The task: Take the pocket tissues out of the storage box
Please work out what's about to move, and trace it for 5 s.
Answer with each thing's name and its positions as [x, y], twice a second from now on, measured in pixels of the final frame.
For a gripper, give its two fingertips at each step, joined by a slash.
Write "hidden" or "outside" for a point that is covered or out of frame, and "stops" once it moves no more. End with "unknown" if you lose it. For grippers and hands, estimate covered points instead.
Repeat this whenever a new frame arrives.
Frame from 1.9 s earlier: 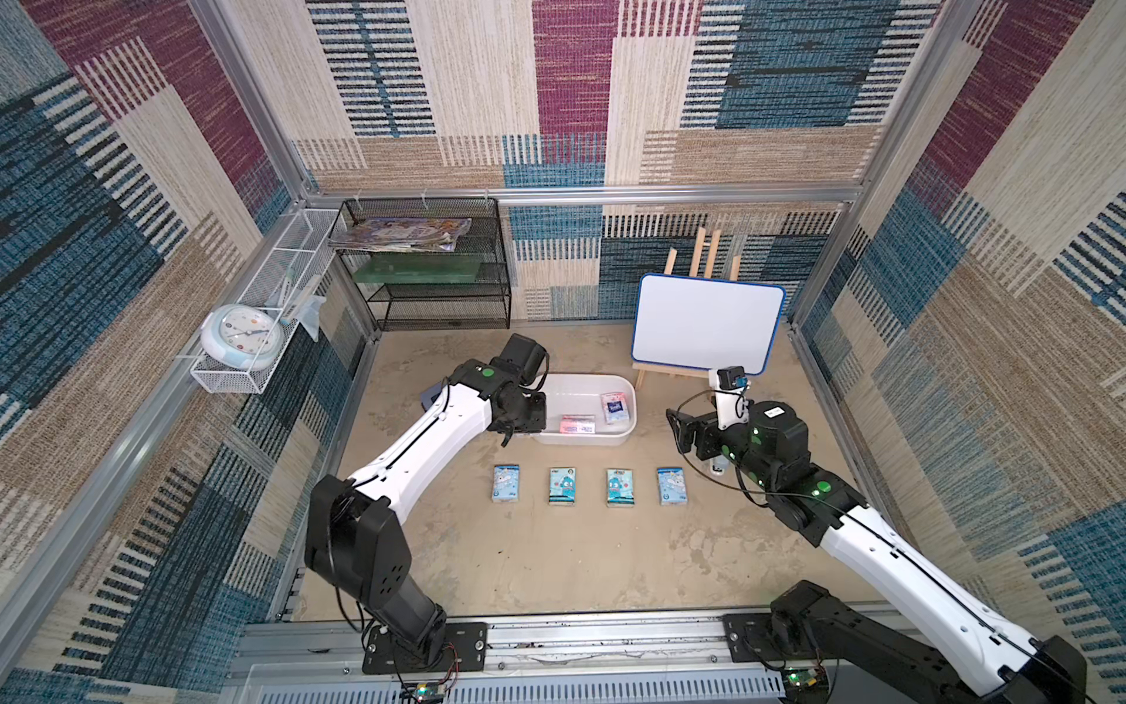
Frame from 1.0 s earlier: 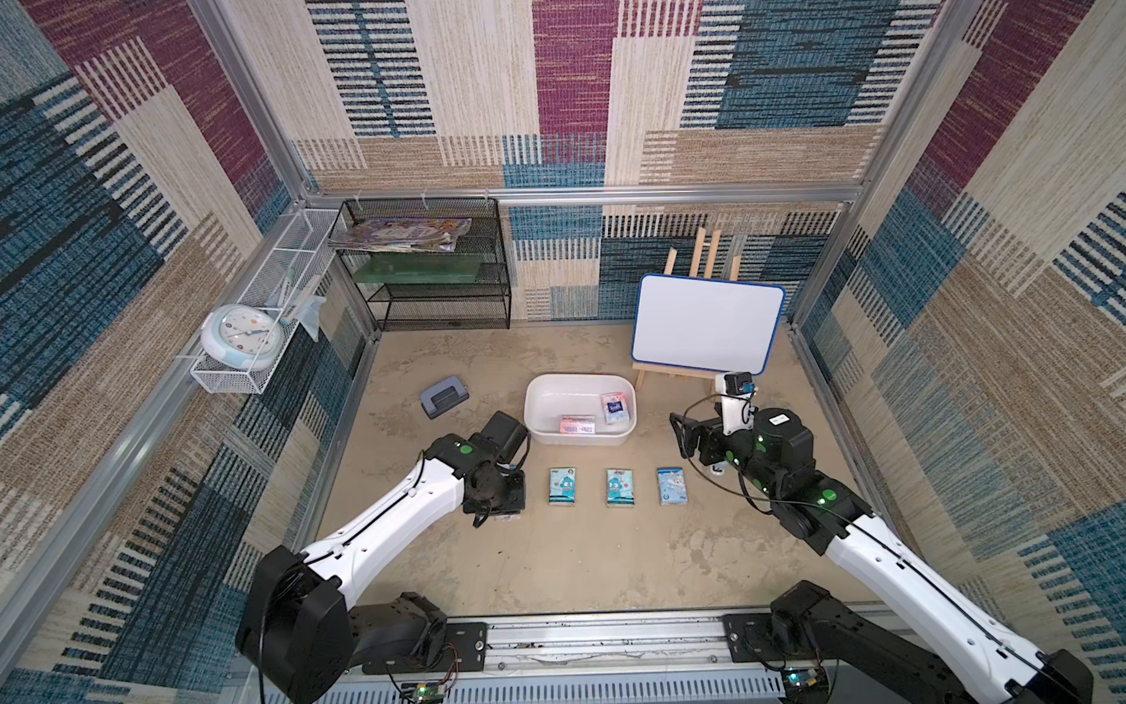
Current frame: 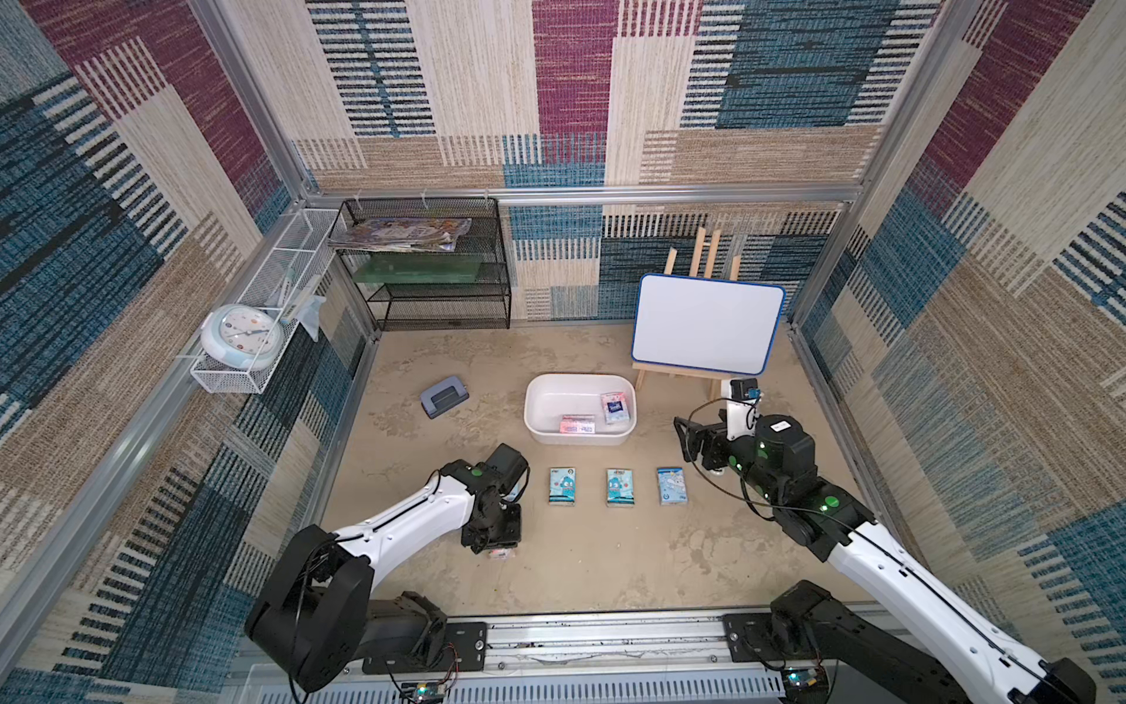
pink and pale blue tissue pack: [577, 426] [577, 426] [577, 426] [577, 426] [577, 426] [577, 426] [577, 426] [577, 426] [576, 435] [574, 470] [577, 520]
robot's left gripper: [494, 545]/[513, 543] [492, 536]/[521, 534] [490, 501]/[532, 499] [511, 449]/[554, 449] [545, 415]/[583, 419] [557, 417]/[601, 421] [562, 425]/[602, 428] [569, 424]/[597, 427] [559, 422]/[588, 428] [554, 466]/[578, 482] [565, 519]/[577, 543]

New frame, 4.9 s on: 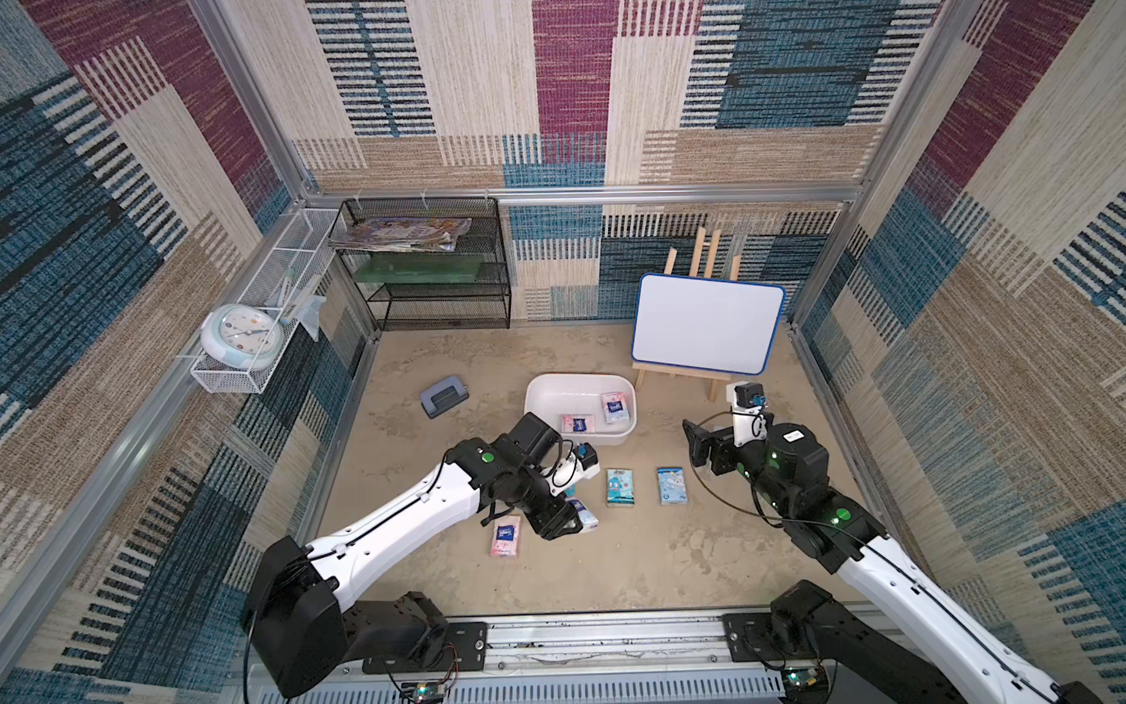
pink and pale blue tissue pack: [579, 514] [570, 539] stops
robot's left gripper: [564, 508]/[579, 530] [560, 527]/[566, 555] [565, 535]/[566, 563] [562, 530]/[562, 572] [558, 515]/[558, 567] [553, 464]/[568, 515] [519, 444]/[559, 474] [488, 472]/[536, 478] [471, 492]/[521, 493] stops
robot's right gripper: [685, 422]/[731, 409] [688, 426]/[734, 413] [688, 426]/[735, 414] [687, 427]/[734, 415] [687, 427]/[734, 414] [689, 415]/[736, 405] [650, 394]/[692, 379] [601, 384]/[625, 364] [584, 396]/[599, 377] [569, 428]/[580, 404] [576, 405]/[590, 385]

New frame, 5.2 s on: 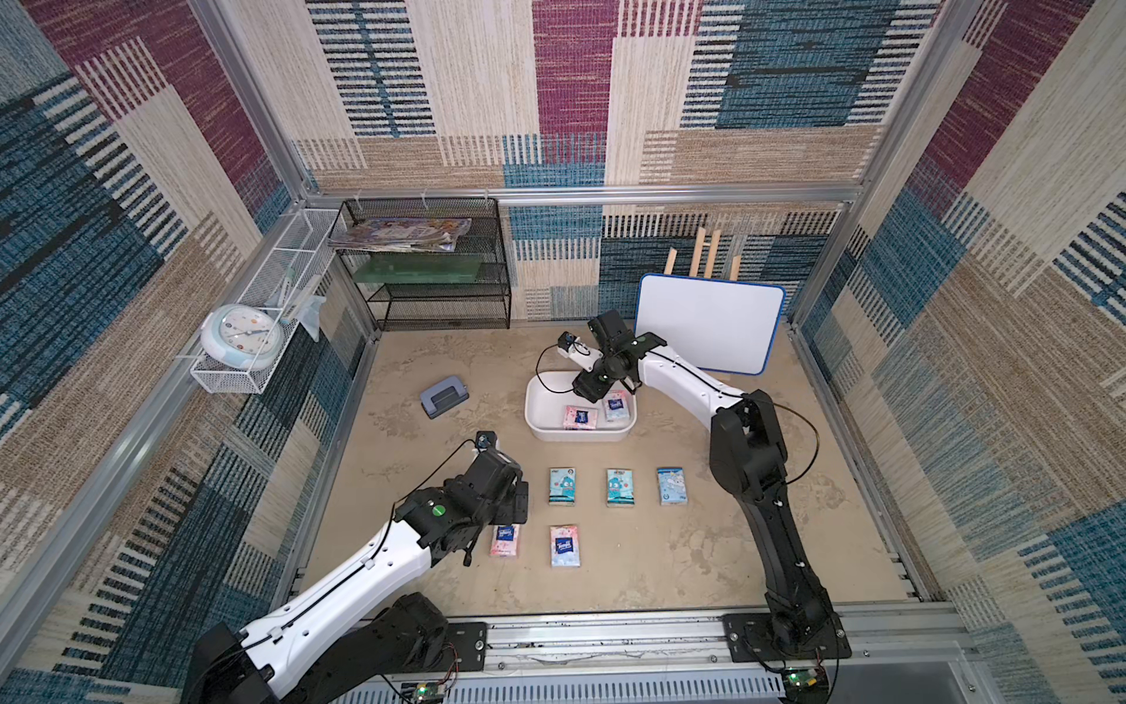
pink pocket tissue pack: [581, 417] [581, 417] [581, 417] hidden hidden [591, 404] [607, 441] [618, 490] [621, 522] [625, 535] [623, 534]
robot's left gripper: [470, 491]/[520, 493] [470, 492]/[520, 494] [470, 493]/[520, 495] [471, 492]/[521, 494] [473, 485]/[522, 489] [475, 460]/[525, 471] [481, 454]/[530, 471] [486, 467]/[532, 487] stops
robot's right gripper: [575, 392]/[590, 372] [566, 410]/[583, 383] [568, 431]/[581, 402] [574, 419]/[585, 396] [575, 418]/[584, 405] [573, 389]/[588, 381] [593, 436]/[612, 433] [600, 482]/[620, 483] [612, 522]/[633, 523] [612, 532]/[635, 533] [604, 528]/[637, 528]

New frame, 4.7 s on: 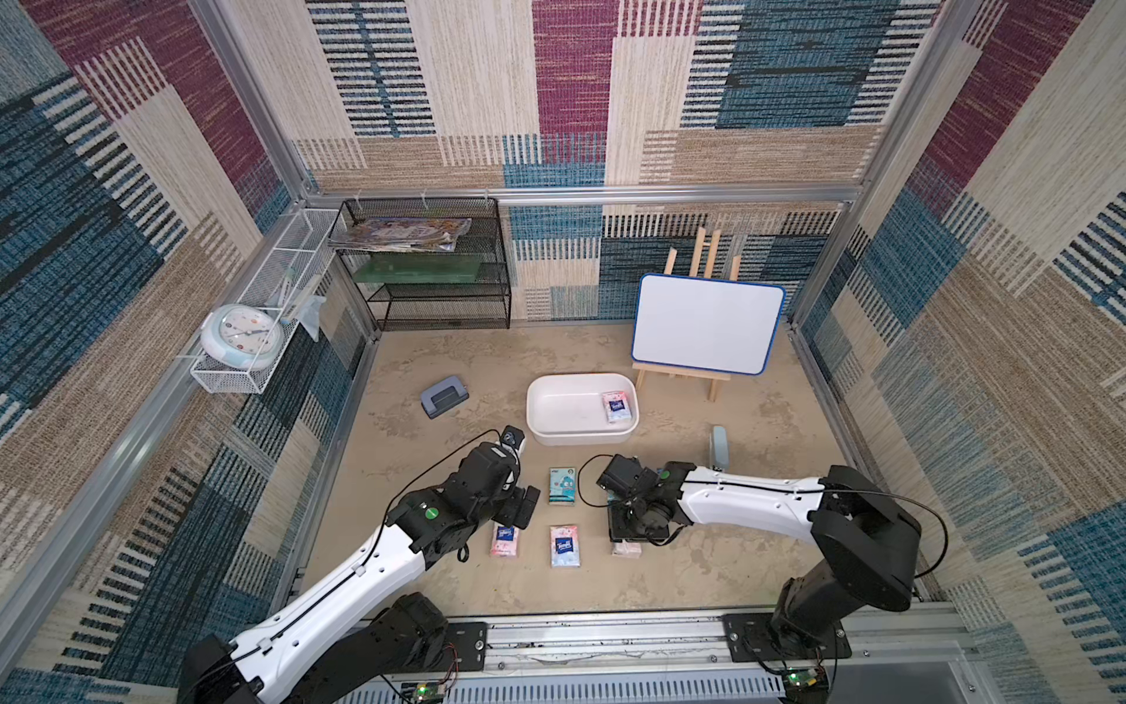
pink and pale blue tissue pack: [616, 407] [616, 407] [616, 407] [616, 407] [616, 407] [613, 407] [603, 410] [603, 412] [602, 402] [619, 416] [651, 456]
robot's left gripper: [487, 472]/[533, 492] [486, 472]/[532, 492] [488, 465]/[534, 483] [486, 459]/[533, 475] [486, 458]/[533, 471] [484, 458]/[532, 469] [483, 459]/[531, 470] [484, 458]/[532, 470] [484, 454]/[531, 467] [480, 453]/[529, 468] [475, 457]/[524, 476]
robot's right gripper: [611, 533]/[636, 533] [599, 521]/[638, 521] [602, 464]/[649, 466] [609, 403]/[654, 402] [595, 392]/[629, 388] [590, 401]/[617, 397] [579, 398]/[606, 394] [584, 413]/[613, 407] [589, 407]/[609, 403] [599, 396]/[620, 393] [634, 454]/[658, 452]

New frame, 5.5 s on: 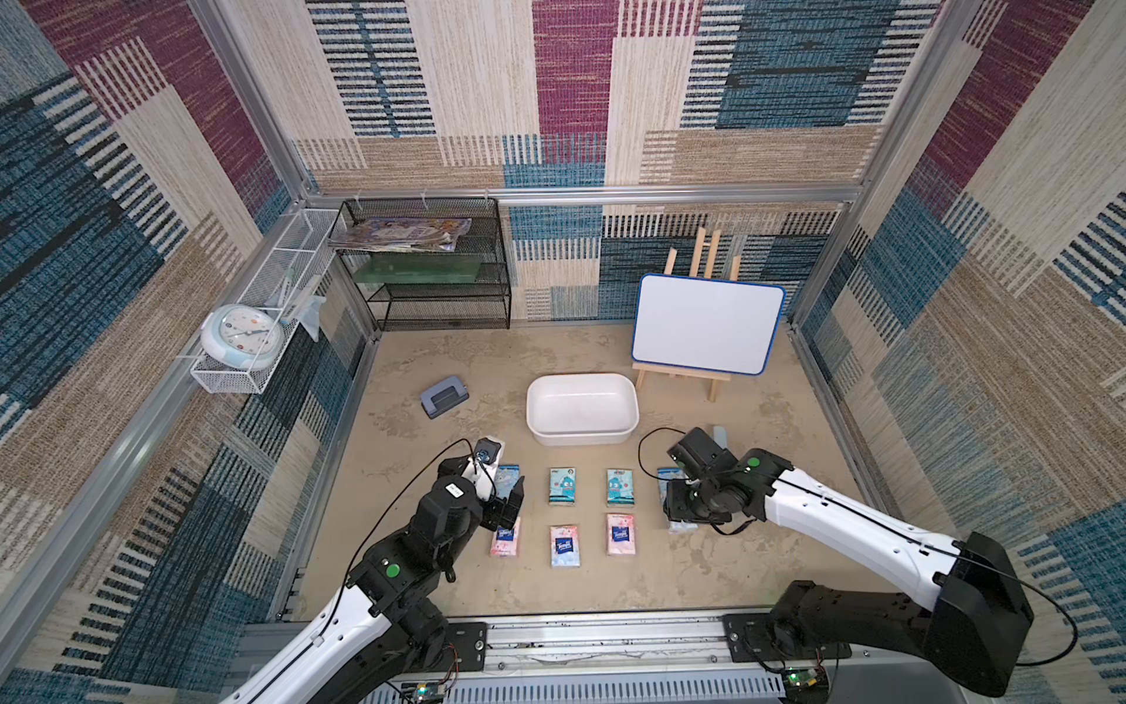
pink and pale blue tissue pack: [679, 514] [682, 532] stops
robot's left gripper: [473, 457]/[521, 478] [471, 458]/[519, 479] [469, 459]/[517, 479] [462, 458]/[512, 473] [445, 447]/[498, 453] [411, 429]/[465, 426] [404, 438]/[457, 432] [402, 445]/[453, 438] [403, 445]/[452, 437] [409, 445]/[457, 437] [426, 437]/[470, 434]
robot's right gripper: [666, 509]/[690, 511] [669, 534]/[694, 536] [668, 539]/[694, 540] [656, 508]/[697, 511] [675, 430]/[724, 434] [728, 396]/[778, 403] [754, 411]/[802, 423] [746, 419]/[793, 425] [728, 419]/[772, 417] stops

